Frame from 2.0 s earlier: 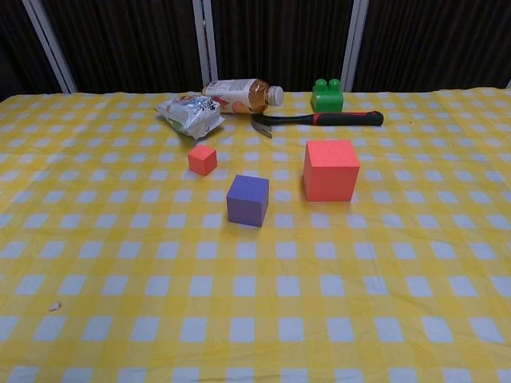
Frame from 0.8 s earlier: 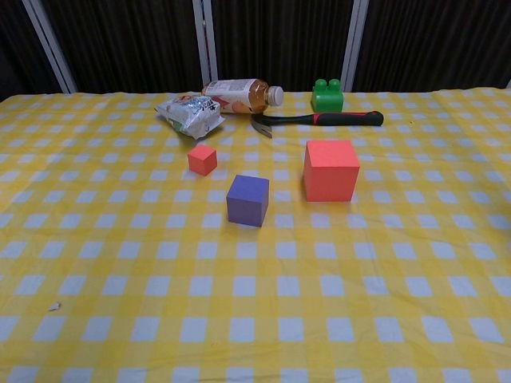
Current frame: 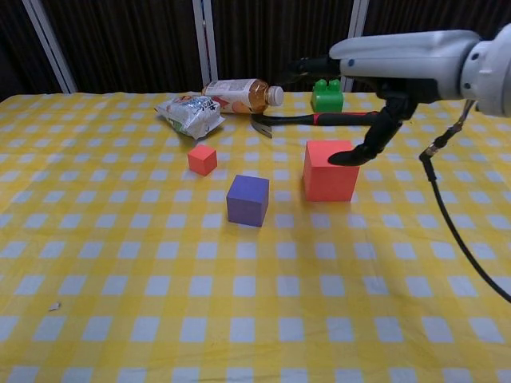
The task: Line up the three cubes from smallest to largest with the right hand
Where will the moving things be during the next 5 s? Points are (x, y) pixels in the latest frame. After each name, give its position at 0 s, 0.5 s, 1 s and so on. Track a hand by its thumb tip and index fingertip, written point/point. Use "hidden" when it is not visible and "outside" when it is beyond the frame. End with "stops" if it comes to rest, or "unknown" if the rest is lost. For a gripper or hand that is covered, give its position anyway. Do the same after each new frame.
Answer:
purple cube: (248, 200) (248, 200) (248, 200) (248, 200) (248, 200) (243, 205) (252, 182) (264, 172) (271, 172) (275, 172) (281, 172)
five-fingered robot hand: (330, 160)/(277, 81) (245, 183)/(210, 132) (238, 202)/(205, 149) (242, 208)/(215, 159) (252, 211)/(230, 171) (250, 216)/(232, 182) (260, 193)/(243, 160) (272, 182)/(256, 149) (279, 181)/(263, 150) (283, 182)/(267, 151) (289, 181)/(273, 151)

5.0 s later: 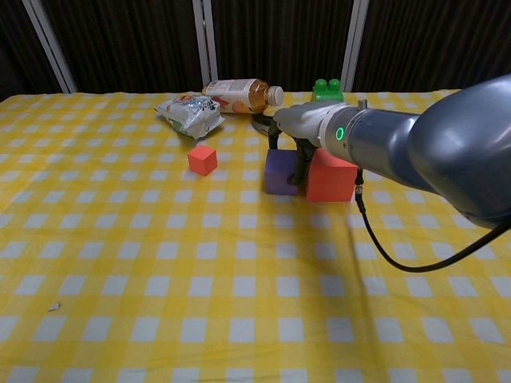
five-fingered robot hand: (289, 181)/(274, 151) (284, 184)/(264, 150) (258, 165)/(238, 126) (235, 159)/(220, 123) (217, 162)/(206, 127) (202, 172)/(192, 137) (200, 175)/(191, 142) (199, 175)/(192, 146) (202, 173)/(196, 147) (205, 171)/(201, 150) (204, 168)/(202, 151)

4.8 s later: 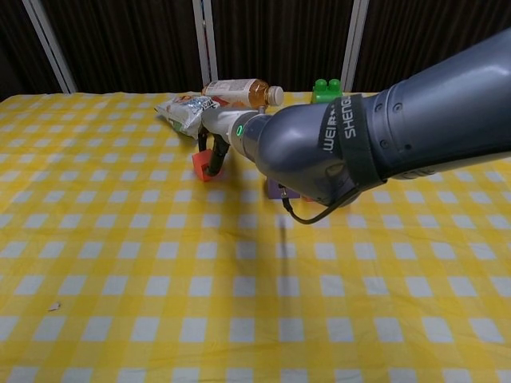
small red cube: (207, 165) (204, 161) (210, 159) (215, 160) (224, 163) (236, 168) (246, 174) (251, 179) stops
five-fingered robot hand: (205, 169)/(203, 152) (202, 166)/(200, 148) (208, 164)/(207, 146) (213, 165)/(213, 147) (222, 169)/(221, 150) (233, 174)/(234, 155) (243, 181)/(244, 161) (248, 187)/(248, 165) (250, 189)/(248, 165) (236, 186)/(229, 161) (235, 190)/(224, 169)

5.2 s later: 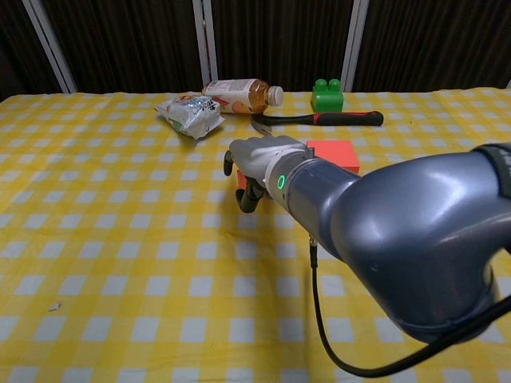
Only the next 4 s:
small red cube: (252, 181) (252, 181) (252, 181) (259, 180) (268, 180) stops
five-fingered robot hand: (239, 193)/(228, 174) (240, 196)/(228, 179) (244, 194)/(232, 179) (257, 191)/(244, 177) (267, 191)/(255, 178) (263, 191)/(249, 175) (253, 185)/(232, 154) (422, 117)/(390, 62) outside

